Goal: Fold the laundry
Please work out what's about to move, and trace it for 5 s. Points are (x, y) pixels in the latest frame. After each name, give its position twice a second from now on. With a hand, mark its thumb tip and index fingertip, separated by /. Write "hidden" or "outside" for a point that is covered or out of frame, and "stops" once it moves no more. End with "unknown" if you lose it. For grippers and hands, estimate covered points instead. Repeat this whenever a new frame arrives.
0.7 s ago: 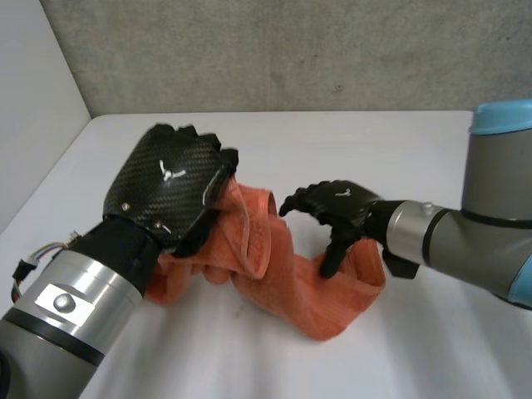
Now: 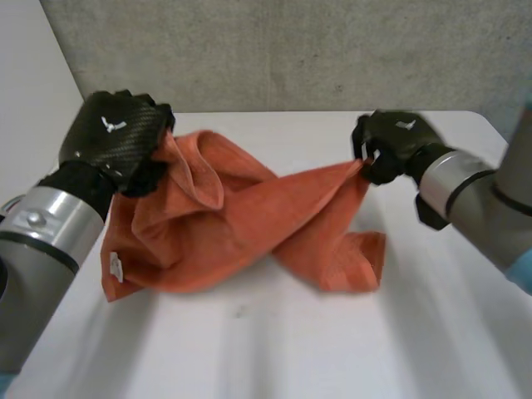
orange towel: (237, 218) (251, 224) (264, 229) (277, 208) (288, 147) (280, 158) (283, 200) (293, 214) (298, 225) (295, 156) (286, 66)
left robot hand: (165, 165)/(169, 139) (165, 157)/(168, 130) (166, 150)/(167, 122) (151, 115)/(152, 91) (112, 38)/(115, 26) (111, 105)/(115, 94) (119, 191)/(122, 177) (116, 214)/(119, 200) (107, 231)/(110, 217) (96, 242)/(98, 229) outside
right robot hand: (365, 172)/(358, 159) (367, 176)/(361, 162) (369, 180)/(363, 165) (397, 149)/(391, 132) (461, 63)/(457, 45) (452, 120)/(446, 100) (428, 230)/(425, 199) (446, 256)/(445, 231) (484, 263)/(478, 249) (515, 282)/(501, 267) outside

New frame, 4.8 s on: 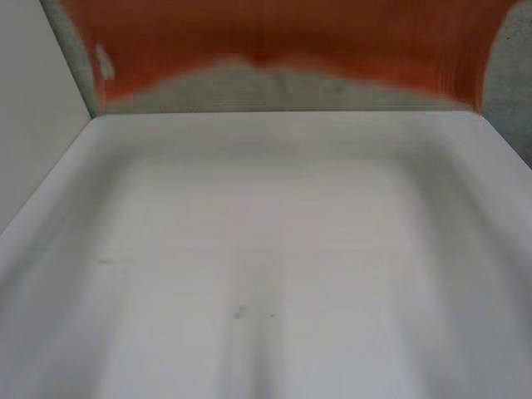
orange towel: (283, 29) (291, 122) (300, 214) (302, 244) (300, 232) (299, 229) (309, 229) (356, 239) (330, 238) (304, 236) (278, 234)
left robot hand: outside outside (86, 259)/(88, 244) (108, 240)/(112, 210) (146, 210)/(152, 152) (143, 232)/(149, 160) (145, 239)/(148, 168) (145, 244)/(149, 172) (147, 246)/(151, 173) (149, 247)/(153, 174) (150, 249)/(155, 175)
right robot hand: outside outside (511, 284)/(464, 245) (491, 260)/(453, 216) (457, 221)/(436, 168) (471, 262)/(455, 199) (495, 253)/(491, 237) (500, 194)/(492, 179) (431, 206)/(417, 185) (362, 219)/(342, 190) (293, 231)/(268, 196)

